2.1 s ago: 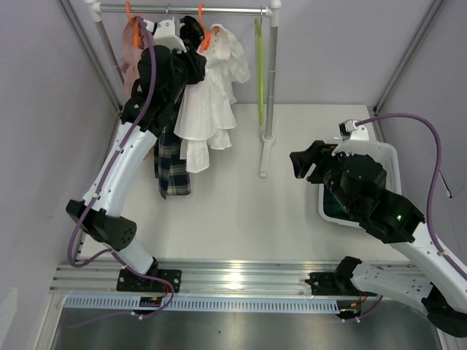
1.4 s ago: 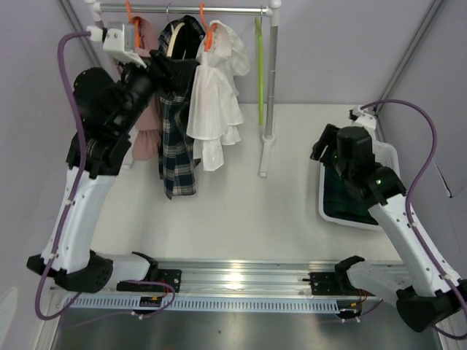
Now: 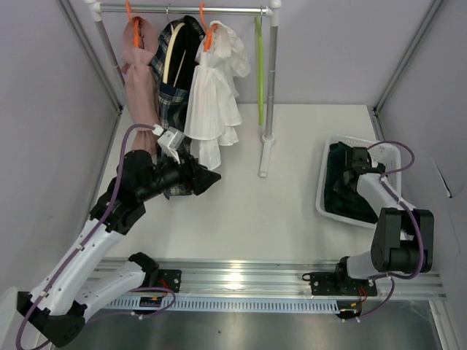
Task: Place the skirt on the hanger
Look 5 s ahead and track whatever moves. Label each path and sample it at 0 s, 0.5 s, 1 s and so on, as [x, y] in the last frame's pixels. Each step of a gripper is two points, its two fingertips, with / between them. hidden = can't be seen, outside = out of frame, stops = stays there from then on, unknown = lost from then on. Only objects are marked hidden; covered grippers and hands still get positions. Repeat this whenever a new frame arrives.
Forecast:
dark green plaid skirt: [352, 183] [355, 167] [360, 130] [286, 149] [253, 192] [275, 199] [269, 201] [228, 223] [221, 227] stops
white plastic basket: [358, 181] [355, 172] [356, 172] [360, 172] stops
robot's left gripper: [208, 168]/[220, 175] [212, 173]/[224, 179] [213, 174]/[225, 179] [207, 169]/[219, 175] [203, 169]/[215, 175] [212, 185]/[224, 188] [213, 185]/[225, 189] [216, 189]/[228, 191] [221, 196]/[234, 198] [240, 180]/[256, 185] [249, 178]/[263, 186]
robot's right gripper: [338, 194]/[340, 195] [355, 162]/[357, 163] [373, 127]/[375, 128] [305, 137]/[307, 138] [271, 182]/[277, 183] [299, 188]/[318, 198] [302, 195]/[304, 196] [248, 227]/[257, 225] [251, 213]/[273, 210] [285, 198]/[302, 203] [304, 199]/[319, 206]

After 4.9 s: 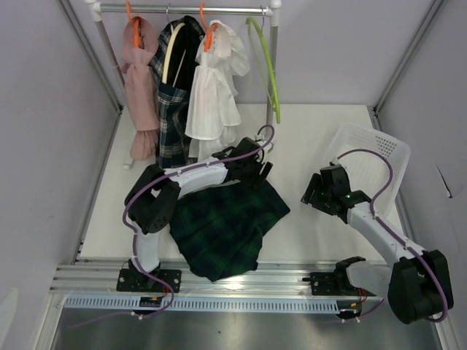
dark green plaid skirt: [221, 227] [224, 227] [223, 226] [224, 230] [221, 235] [218, 236] [242, 211] [260, 202] [275, 206] [281, 210] [278, 205]
lime green hanger: [266, 63] [269, 61] [268, 61] [265, 62] [265, 64] [261, 65] [257, 65] [255, 65] [253, 65] stops
robot's left gripper: [248, 177]/[263, 186] [257, 187]/[261, 190] [256, 185]/[256, 185] [235, 219]/[235, 219] [227, 249]/[227, 249] [225, 250]/[225, 250] [222, 200]/[222, 200] [194, 151]/[194, 151] [203, 168]/[205, 169] [233, 202]/[246, 205] [239, 210]/[251, 212]
robot's right gripper: [302, 199]/[317, 205] [309, 201]/[324, 208] [303, 202]/[318, 208] [288, 198]/[306, 203] [263, 195]/[281, 196] [256, 204]/[262, 204] [284, 173]/[284, 173] [307, 147]/[307, 147] [302, 153]/[302, 153] [296, 158]/[296, 158] [296, 156]/[296, 156]

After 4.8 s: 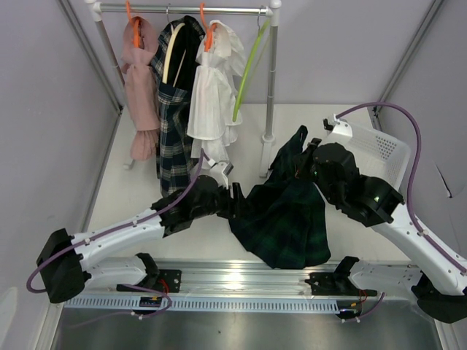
dark green plaid skirt: [282, 211] [269, 192] [257, 180] [249, 197] [248, 224] [247, 224] [246, 223] [245, 222] stops
robot's left gripper: [240, 205]/[252, 208] [244, 202]/[244, 202] [210, 139]/[210, 139] [205, 176]/[205, 176] [209, 219]/[209, 219] [206, 212]/[206, 212] [204, 211]/[204, 211] [202, 210]/[202, 210] [196, 202]/[196, 202] [199, 205]/[203, 205] [196, 193]/[207, 195]
robot's right gripper: [296, 157]/[296, 157] [294, 151]/[294, 151] [312, 119]/[312, 119] [298, 164]/[298, 164] [282, 203]/[302, 207] [299, 196]/[319, 201] [305, 200]/[319, 205] [298, 202]/[308, 206] [317, 195]/[317, 195] [307, 204]/[307, 204] [306, 204]/[306, 204]

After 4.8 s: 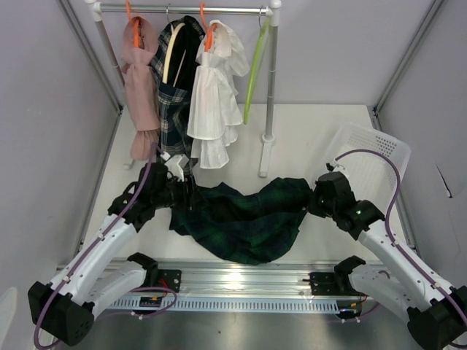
lime green hanger: [255, 65] [253, 65] [254, 65] [256, 65] [254, 64] [251, 62] [247, 61] [237, 65] [234, 95] [227, 158] [230, 191]
robot's left gripper: [196, 202]/[207, 202] [196, 145]/[207, 151] [229, 61]/[250, 65] [239, 57]/[260, 61] [249, 68]/[267, 72] [252, 68]/[254, 68] [246, 58]/[248, 59] [235, 69]/[238, 70] [227, 94]/[229, 95] [208, 167]/[210, 169] [211, 206]/[212, 208]

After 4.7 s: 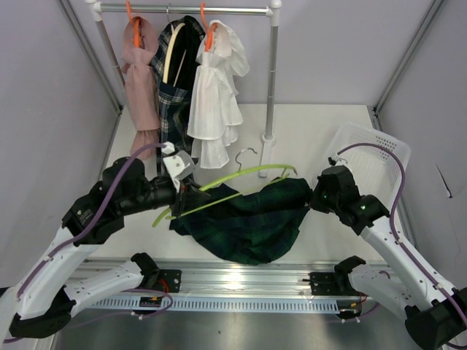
dark green plaid skirt: [242, 220] [244, 220] [246, 220] [248, 219] [249, 221] [251, 222] stops
lime green hanger: [228, 189] [233, 192] [239, 196] [244, 199] [253, 203] [260, 204] [262, 204] [263, 204] [264, 204] [266, 205] [271, 206]
robot's left gripper: [209, 192]/[210, 194] [214, 207]/[215, 208] [222, 202]/[222, 204] [228, 200]/[229, 202] [237, 207]/[238, 209] [245, 208]/[246, 209] [247, 210]/[248, 211] [247, 210]/[248, 212] [249, 211]/[249, 212] [239, 196]/[250, 210] [202, 179]/[214, 182]
robot's right gripper: [309, 200]/[309, 200] [307, 196]/[307, 196] [300, 191]/[300, 191] [295, 185]/[295, 185] [293, 197]/[293, 197] [277, 198]/[287, 198] [270, 193]/[283, 191] [270, 192]/[280, 191] [274, 191]/[274, 191] [276, 191]/[276, 191] [282, 192]/[282, 192]

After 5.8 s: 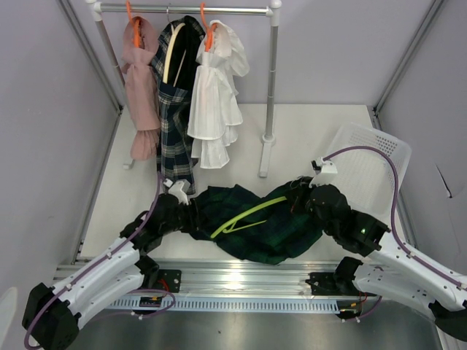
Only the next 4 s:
dark green plaid skirt: [256, 222] [256, 222] [257, 221] [260, 215] [261, 213] [261, 212] [260, 212] [259, 211] [254, 206]
lime green hanger: [275, 205] [276, 204] [277, 203] [280, 195] [280, 189] [279, 187] [281, 189] [280, 189] [274, 182]
robot's left gripper: [202, 220]/[211, 220] [210, 219]/[218, 219] [218, 219]/[218, 219] [218, 207]/[218, 207] [211, 211]/[211, 211] [206, 204]/[206, 204] [208, 202]/[208, 202] [210, 196]/[210, 196] [204, 199]/[204, 199]
robot's right gripper: [287, 191]/[287, 191] [287, 191]/[287, 191] [288, 190]/[288, 190] [294, 182]/[294, 182] [297, 176]/[297, 176] [298, 175]/[298, 175] [298, 178]/[298, 178] [299, 179]/[299, 179] [289, 169]/[289, 169]

